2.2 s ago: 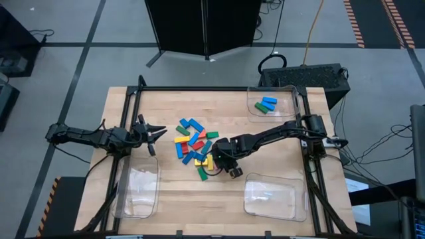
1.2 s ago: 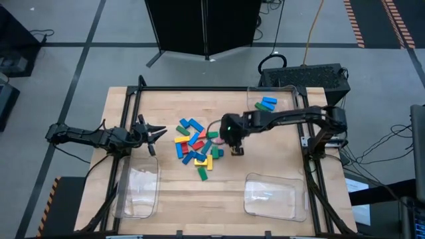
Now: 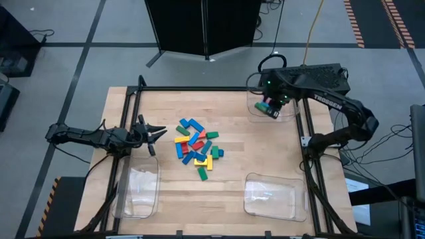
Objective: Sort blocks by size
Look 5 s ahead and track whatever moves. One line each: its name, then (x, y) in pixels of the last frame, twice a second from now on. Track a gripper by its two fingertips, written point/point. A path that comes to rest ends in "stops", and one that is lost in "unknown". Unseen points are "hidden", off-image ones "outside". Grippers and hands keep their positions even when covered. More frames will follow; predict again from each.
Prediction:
long pink block: (269, 102) (278, 103) (280, 107) (279, 106) (278, 106) (279, 108) (281, 110) (281, 110) (281, 110) hidden hidden
robot's right gripper: (272, 105)/(274, 101) (280, 107)/(282, 104) (281, 110)/(283, 106) (279, 108)/(282, 105) (279, 107)/(281, 103) (278, 107)/(281, 102) (275, 107)/(278, 103) (266, 102)/(269, 98) (247, 106)/(250, 101) (216, 110)/(219, 105) (201, 112)/(204, 107)

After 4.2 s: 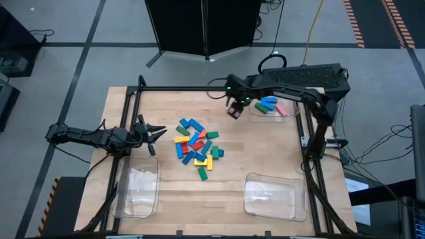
long blue block: (196, 125) (196, 125) (196, 125) (196, 125) (196, 125) (196, 125) (196, 125) (196, 125) (199, 125) (205, 123) (211, 120)
robot's left gripper: (166, 127)/(167, 130) (166, 127)/(167, 130) (166, 128)/(167, 131) (170, 124)/(174, 133) (183, 115)/(185, 126) (190, 113)/(190, 124) (196, 116)/(193, 126) (195, 120)/(192, 130) (194, 122)/(194, 126) (196, 119)/(195, 123) (209, 116)/(208, 121)
robot's right gripper: (235, 108)/(238, 103) (206, 110)/(209, 106) (200, 115)/(203, 110) (216, 113)/(217, 109) (221, 105)/(223, 100) (232, 105)/(233, 100) (247, 116)/(249, 111) (247, 121)/(249, 116) (242, 120)/(243, 115) (234, 124)/(236, 120) (227, 123)/(230, 119)

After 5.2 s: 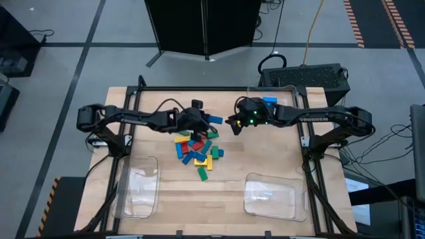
long blue block: (214, 119) (216, 120) (218, 120) (220, 120) (224, 119) (241, 108) (259, 101) (261, 102) (259, 106) (260, 110) (260, 112)
robot's left gripper: (210, 115)/(209, 120) (212, 116)/(212, 121) (215, 116)/(215, 121) (215, 116)/(215, 121) (212, 116)/(213, 124) (204, 124)/(206, 133) (199, 124)/(200, 133) (188, 120)/(190, 129) (184, 121)/(187, 130) (183, 121)/(186, 129) (177, 125)/(181, 133)
robot's right gripper: (225, 121)/(228, 118) (223, 122)/(225, 120) (222, 122)/(225, 119) (223, 121)/(224, 120) (227, 121)/(228, 120) (246, 109)/(247, 107) (263, 103)/(264, 102) (266, 103)/(267, 102) (261, 106)/(262, 106) (259, 107)/(264, 105) (262, 101)/(266, 98)

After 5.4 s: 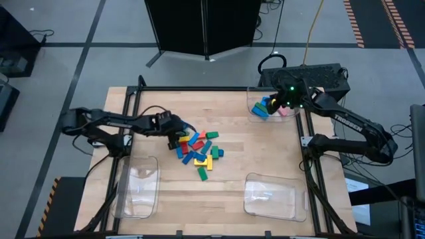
long green block: (183, 131) (183, 131) (183, 131) (183, 131) (191, 132) (197, 132) (201, 133) (203, 136) (205, 138) stops
robot's left gripper: (178, 126)/(180, 135) (182, 127)/(183, 136) (180, 130)/(181, 137) (181, 132)/(181, 135) (188, 132)/(188, 136) (197, 132)/(196, 136) (200, 132)/(199, 136) (202, 137)/(201, 141) stops
robot's right gripper: (265, 99)/(269, 97) (262, 103)/(266, 100) (261, 104)/(265, 101) (257, 109)/(261, 105) (249, 120)/(250, 114) (236, 129)/(235, 122) (224, 139)/(222, 133) (219, 143)/(217, 137) (212, 141)/(210, 136) (210, 142)/(208, 137) (209, 140)/(208, 138)

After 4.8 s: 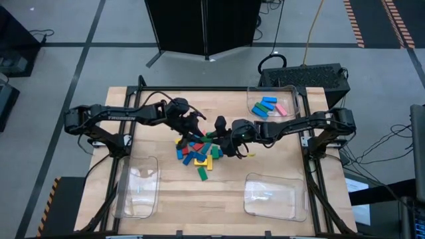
long green block: (205, 139) (206, 137) (216, 126) (236, 114) (260, 104) (262, 104) (265, 103) (266, 102) stops
robot's left gripper: (204, 138)/(203, 142) (205, 136)/(204, 140) (205, 124)/(204, 131) (197, 123)/(197, 130) (193, 128)/(193, 134) (190, 131)/(190, 138) (190, 132)/(191, 138) (192, 133)/(193, 140) (192, 133)/(195, 141) stops
robot's right gripper: (209, 141)/(207, 137) (209, 139)/(208, 137) (216, 127)/(215, 125) (242, 110)/(243, 107) (259, 99)/(260, 96) (265, 100)/(267, 98) (267, 102)/(270, 97) (271, 98)/(276, 93) (274, 96)/(279, 90) stops

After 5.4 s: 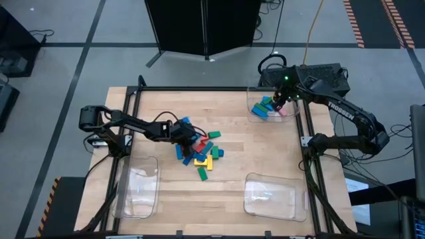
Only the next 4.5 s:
long blue block: (195, 137) (196, 137) (199, 135) (200, 135) (203, 131) (211, 130) (215, 130) stops
robot's left gripper: (193, 138)/(195, 142) (195, 136)/(196, 138) (198, 133)/(198, 135) (198, 133)/(199, 135) (204, 128)/(205, 130) (214, 129)/(214, 132) (216, 129)/(216, 131) (216, 130)/(216, 132) (216, 130)/(216, 132) (216, 126)/(216, 132)
robot's right gripper: (273, 98)/(279, 92) (261, 97)/(266, 91) (252, 96)/(256, 91) (248, 109)/(251, 103) (237, 123)/(239, 115) (225, 132)/(225, 123) (222, 134)/(221, 126) (219, 134)/(219, 127) (219, 132)/(219, 129) (221, 130)/(221, 127)

